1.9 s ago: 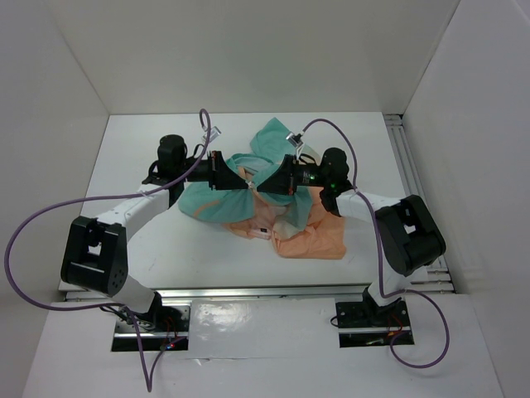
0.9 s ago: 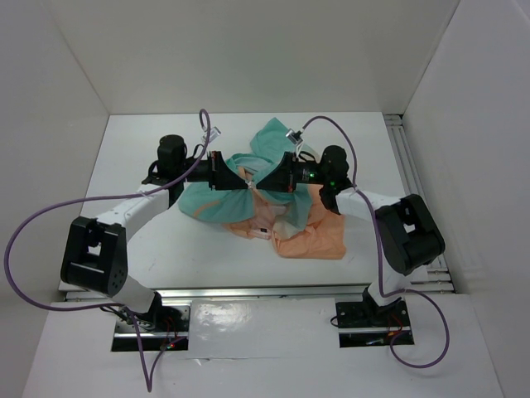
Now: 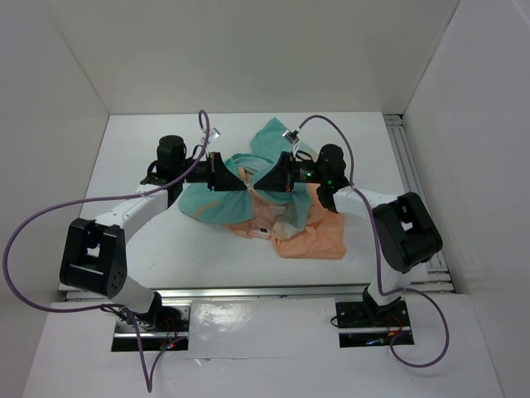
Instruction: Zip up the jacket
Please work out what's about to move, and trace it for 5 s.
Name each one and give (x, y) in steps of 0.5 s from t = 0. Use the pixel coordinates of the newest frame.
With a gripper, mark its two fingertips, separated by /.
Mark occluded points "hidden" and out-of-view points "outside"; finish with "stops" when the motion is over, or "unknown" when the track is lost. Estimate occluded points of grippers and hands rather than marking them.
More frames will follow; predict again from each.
robot's left gripper: (246, 186)/(247, 186) (246, 186)/(246, 186) (246, 184)/(246, 184) (246, 182)/(246, 182) (245, 180)/(245, 180) (244, 177)/(244, 177) (238, 176)/(246, 177) (228, 165)/(237, 166) (231, 164)/(235, 166) (232, 163)/(238, 168) (238, 166)/(242, 170)
robot's right gripper: (254, 185)/(254, 185) (253, 186)/(253, 186) (251, 181)/(251, 181) (250, 177)/(250, 177) (248, 174)/(249, 174) (246, 171)/(246, 171) (242, 168)/(242, 168) stops

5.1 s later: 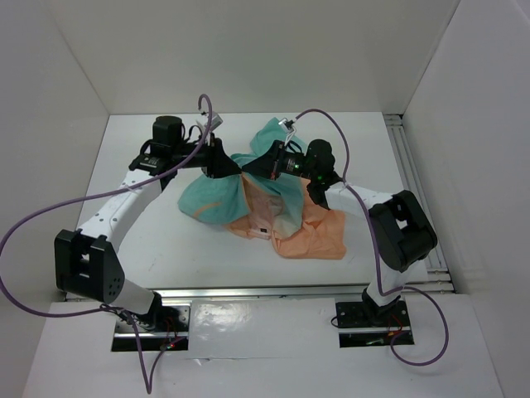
teal and orange jacket: (266, 195) (266, 195) (266, 195) (266, 195) (266, 195) (266, 194) (267, 193) (267, 193) (268, 193) (272, 194) (278, 174)
robot's left gripper: (238, 166)/(242, 170) (238, 167)/(239, 168) (237, 168)/(237, 168) (243, 171)/(243, 171) (244, 170)/(244, 170) (246, 171)/(246, 171) (246, 166)/(246, 166) (245, 164)/(245, 164) (250, 171)/(250, 171) (252, 176)/(252, 176) (259, 197)/(259, 197)
robot's right gripper: (242, 167)/(242, 167) (242, 167)/(242, 167) (242, 167)/(242, 167) (241, 168)/(241, 168) (245, 166)/(245, 166) (250, 163)/(250, 163) (249, 151)/(249, 151) (245, 149)/(245, 149) (245, 146)/(245, 146) (247, 133)/(248, 133) (282, 75)/(283, 75)

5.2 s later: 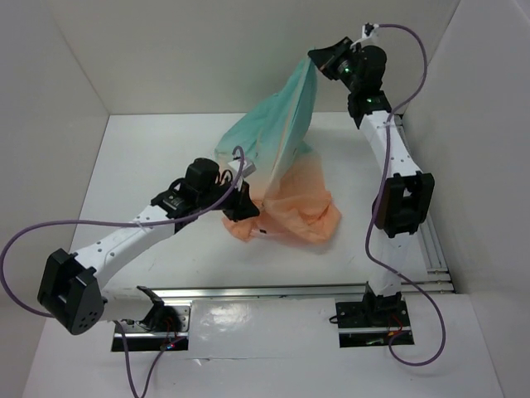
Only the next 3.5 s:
teal and orange jacket: (280, 165) (292, 168) (292, 178) (290, 181) (284, 179) (265, 181) stops
robot's left gripper: (259, 213)/(259, 213) (253, 242)/(253, 242) (232, 249)/(232, 249) (223, 253)/(223, 253) (221, 184)/(221, 184) (183, 150)/(204, 144) (180, 165)/(207, 160) (176, 185)/(203, 183)
robot's right gripper: (311, 53)/(311, 53) (347, 45)/(347, 45) (357, 52)/(357, 52) (362, 52)/(362, 52) (359, 81)/(359, 81) (332, 138)/(349, 152) (377, 170)/(399, 189) (376, 199)/(400, 217)

